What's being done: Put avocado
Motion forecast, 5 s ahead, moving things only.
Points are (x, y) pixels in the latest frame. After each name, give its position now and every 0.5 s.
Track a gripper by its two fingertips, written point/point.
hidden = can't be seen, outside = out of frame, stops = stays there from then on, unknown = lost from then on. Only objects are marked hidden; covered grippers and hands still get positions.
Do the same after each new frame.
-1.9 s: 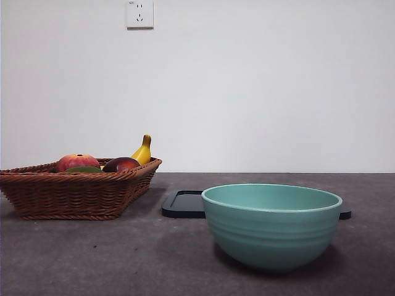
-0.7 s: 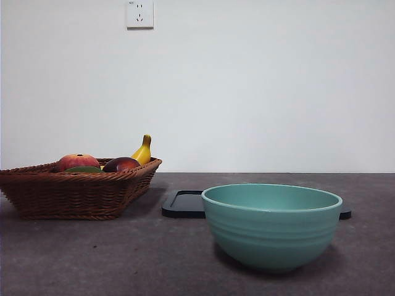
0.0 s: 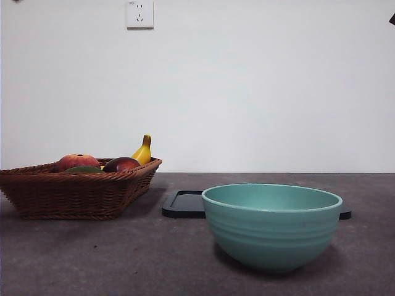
green avocado: (85, 181) (85, 181) (85, 181) (85, 181) (84, 181) (84, 166) (121, 113) (222, 92) (257, 175) (269, 209) (272, 219)
left gripper: outside (55, 106)/(94, 101) (73, 153)/(113, 153) (68, 172)/(104, 173) (71, 180)/(99, 182) (78, 165)/(99, 170) (117, 109)/(145, 111) (216, 88)/(252, 81) (253, 174)/(292, 177) (257, 171)/(300, 167) (193, 92)/(227, 77)

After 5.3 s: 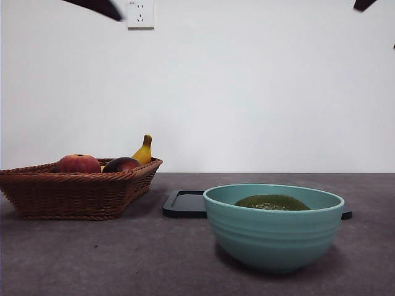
green avocado: (273, 219) (273, 219) (273, 219) (272, 218) (261, 199) (245, 145) (246, 177) (247, 180) stops
teal bowl: (273, 226) (273, 226) (273, 226) (272, 225) (262, 207) (245, 150) (247, 181) (248, 184) stops
left gripper: (121, 19)/(142, 0) (53, 70)/(78, 12) (51, 79)/(70, 12) (52, 79)/(72, 12) (54, 78)/(74, 12) (55, 77)/(74, 12) (57, 76)/(76, 12) (60, 75)/(79, 12) (62, 74)/(82, 12) (64, 72)/(84, 12) (72, 48)/(77, 41)
right gripper: (357, 9)/(394, 49) (316, 76)/(357, 107) (287, 157)/(316, 170) (288, 201)/(308, 201) (293, 189)/(302, 188) (275, 140)/(282, 140) (270, 173)/(281, 174) (274, 129)/(295, 136) (304, 48)/(327, 62) (348, 21)/(370, 46) (356, 28)/(364, 33)

